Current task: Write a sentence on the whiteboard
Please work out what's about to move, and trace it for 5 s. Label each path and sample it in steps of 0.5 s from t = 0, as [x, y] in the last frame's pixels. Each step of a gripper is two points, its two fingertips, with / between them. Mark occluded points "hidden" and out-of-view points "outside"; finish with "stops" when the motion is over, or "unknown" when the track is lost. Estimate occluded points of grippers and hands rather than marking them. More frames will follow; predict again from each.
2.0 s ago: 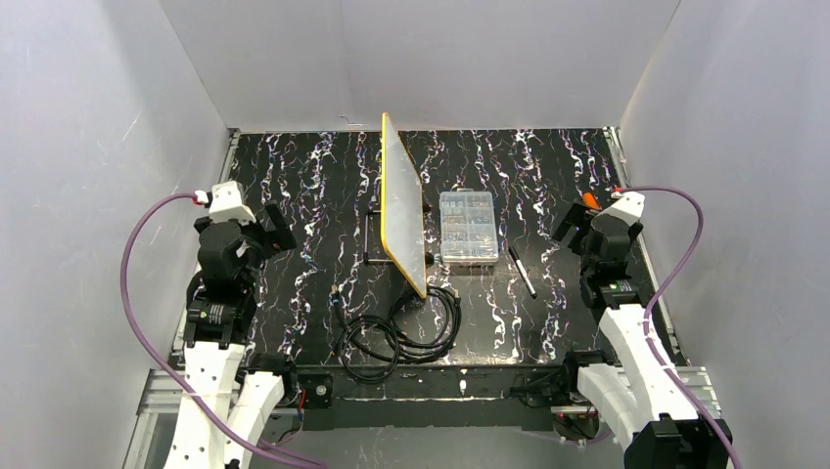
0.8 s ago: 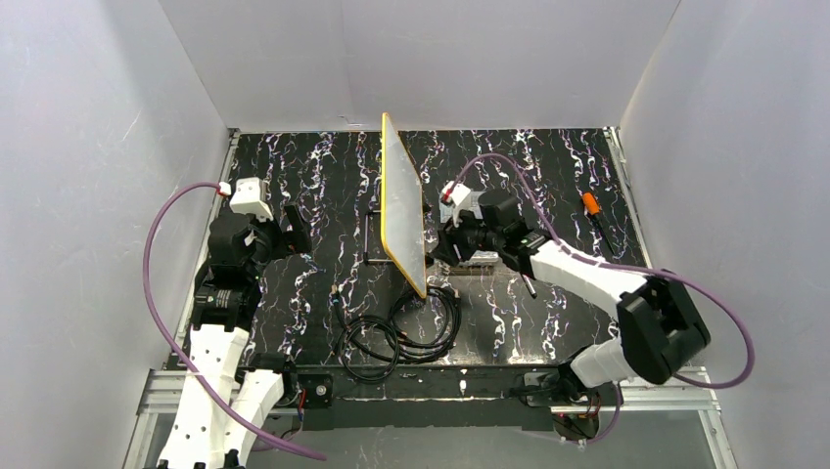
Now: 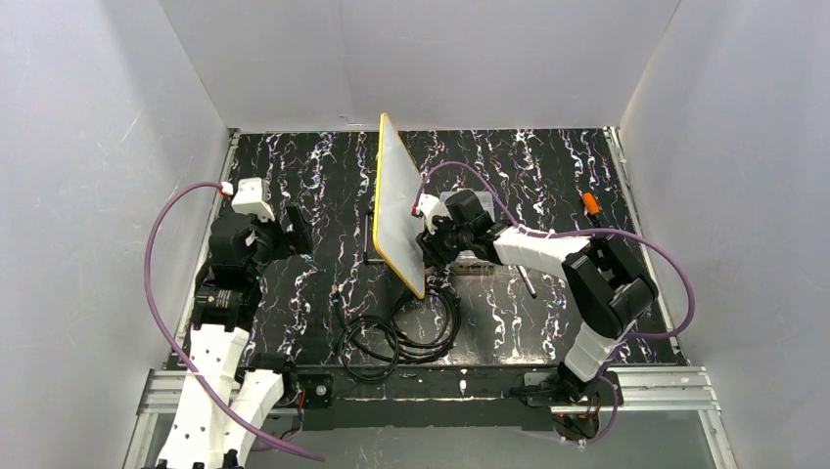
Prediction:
yellow-framed whiteboard: [399, 207] [398, 207] [394, 207] [385, 209] [383, 209] [378, 210] [372, 203] [367, 197] stops
robot's left gripper: [269, 227]/[311, 223] [270, 227]/[312, 223] [270, 227]/[312, 224] [269, 227]/[311, 223] [266, 227]/[309, 223] [242, 236]/[285, 224] [214, 241]/[259, 221] [207, 243]/[252, 222] [210, 242]/[257, 223] [272, 206]/[317, 212] [357, 220]/[386, 246]
robot's right gripper: [424, 259]/[433, 245] [422, 257]/[431, 243] [418, 263]/[424, 254] [405, 272]/[411, 263] [404, 267]/[406, 264] [390, 272]/[393, 269] [374, 267]/[378, 265] [361, 256]/[365, 255] [362, 271]/[384, 264] [397, 261]/[428, 249] [506, 246]/[535, 249]

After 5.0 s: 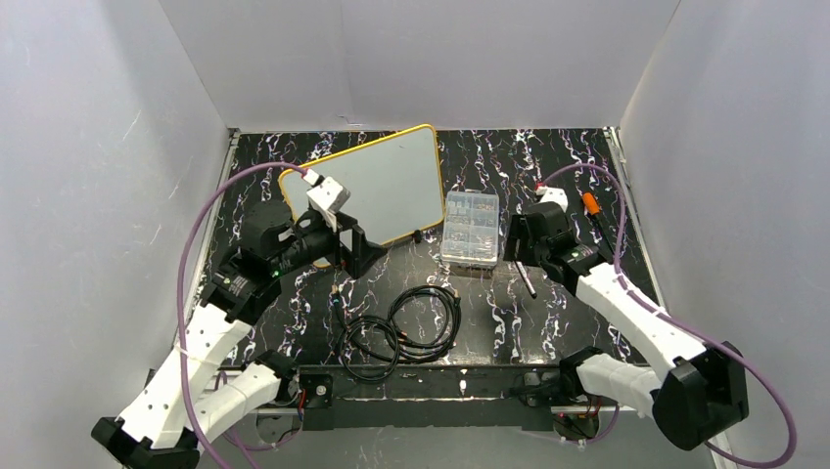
white marker pen: [523, 272] [523, 272] [498, 254] [474, 235] [428, 256] [414, 262] [408, 262] [403, 255] [394, 251] [386, 246] [379, 240]
black marker cap: [512, 253] [512, 253] [489, 234] [466, 215] [415, 239] [399, 246] [390, 246] [379, 241] [371, 240] [362, 237] [354, 235]
robot's left gripper: [359, 222]/[387, 248] [364, 237]/[390, 265] [363, 237]/[390, 264] [372, 238]/[397, 247] [388, 238]/[406, 232] [397, 239]/[402, 236] [391, 236]/[392, 235] [383, 229]/[384, 228] [367, 227]/[367, 225] [354, 222]/[353, 221] [351, 222]/[351, 221]
robot's right gripper: [508, 248]/[536, 251] [516, 276]/[536, 278] [523, 273]/[523, 273] [501, 238]/[501, 238] [427, 266]/[427, 266] [413, 268]/[413, 268] [408, 272]/[427, 249] [392, 259]/[401, 246] [394, 256]/[398, 246] [383, 255]/[385, 249] [384, 240]/[387, 235]

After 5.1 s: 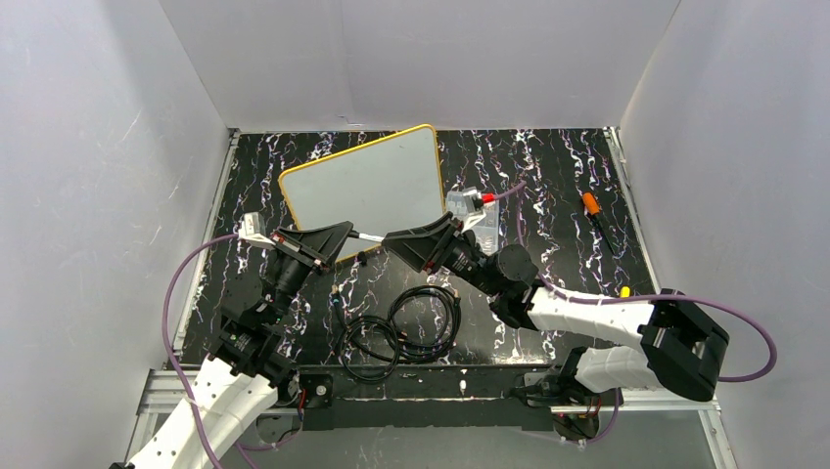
white marker pen: [377, 240] [379, 244] [381, 250] [410, 230] [440, 236] [446, 242] [448, 242] stops
black marker cap: [353, 234] [354, 240] [355, 246] [310, 225] hidden hidden hidden [373, 299] stops
robot's left gripper: [351, 222]/[350, 221] [350, 221]/[349, 220] [350, 230]/[350, 229] [301, 214]/[301, 213] [361, 254]/[364, 254] [372, 291]/[376, 293] [365, 293]/[376, 297] [358, 273]/[387, 281] [358, 263]/[389, 267] [361, 260]/[392, 264] [365, 258]/[396, 262]
robot's right gripper: [384, 238]/[386, 234] [379, 235]/[379, 233] [385, 243]/[385, 242] [418, 227]/[419, 227] [443, 230]/[445, 230] [448, 238]/[450, 237] [449, 238]/[451, 238] [452, 238]/[453, 237] stops

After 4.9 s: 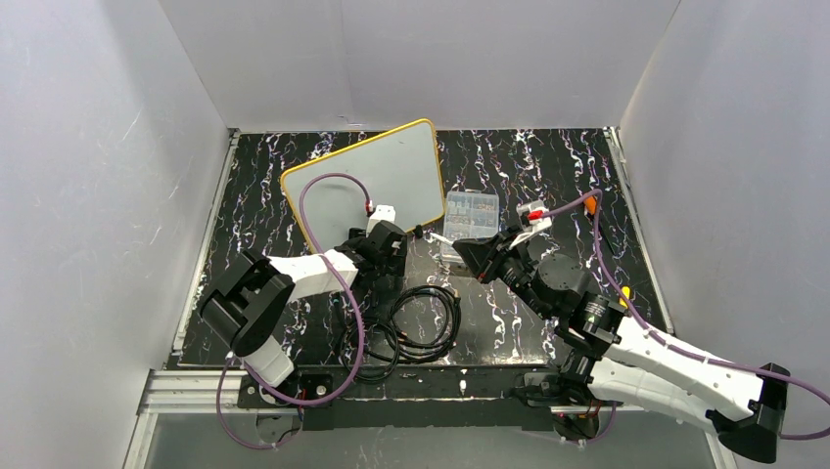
white marker pen: [453, 242] [453, 242] [456, 241] [458, 242] [448, 236] [413, 208] [406, 210] [369, 210] [341, 205] [337, 200] [332, 193]
robot's left gripper: [365, 258]/[395, 262] [376, 261]/[406, 267] [379, 259]/[413, 267] [361, 226]/[397, 238] [292, 178]/[330, 179] [251, 197]/[285, 185] [277, 225]/[302, 217] [287, 207]/[300, 205] [296, 207]/[300, 207] stops
robot's right gripper: [456, 241]/[458, 240] [455, 241]/[457, 241] [459, 240]/[461, 239] [462, 242]/[464, 241] [450, 236]/[452, 236] [412, 198]/[414, 197] [408, 207]/[409, 206] [368, 206]/[370, 205] [341, 200]/[343, 199] [338, 196]/[339, 195] [332, 189]/[334, 187]

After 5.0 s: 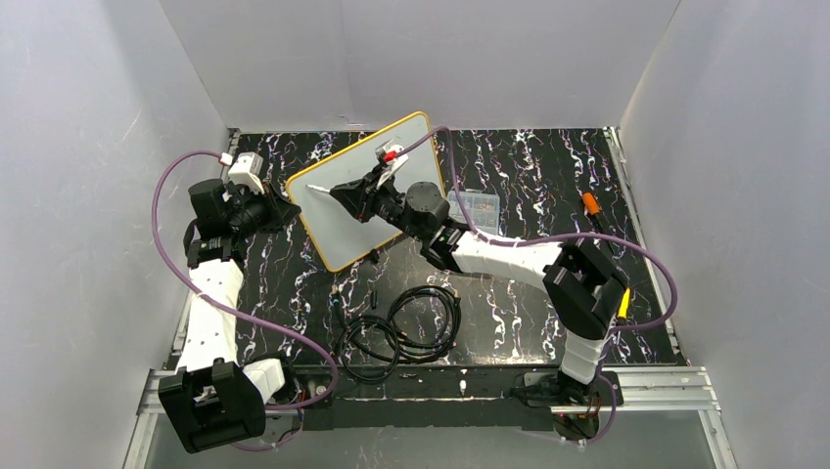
white marker pen: [332, 193] [325, 196] [326, 209] [330, 216] [335, 214] [337, 209] [334, 212] [336, 216] [337, 216] [337, 213] [337, 208]
robot's right gripper: [333, 188]/[334, 187] [327, 192]/[329, 191] [324, 201]/[326, 200] [329, 211]/[331, 210] [336, 210]/[337, 209] [337, 205]/[339, 204] [333, 205]/[335, 204] [337, 213]/[338, 211] [337, 211]/[339, 210] stops

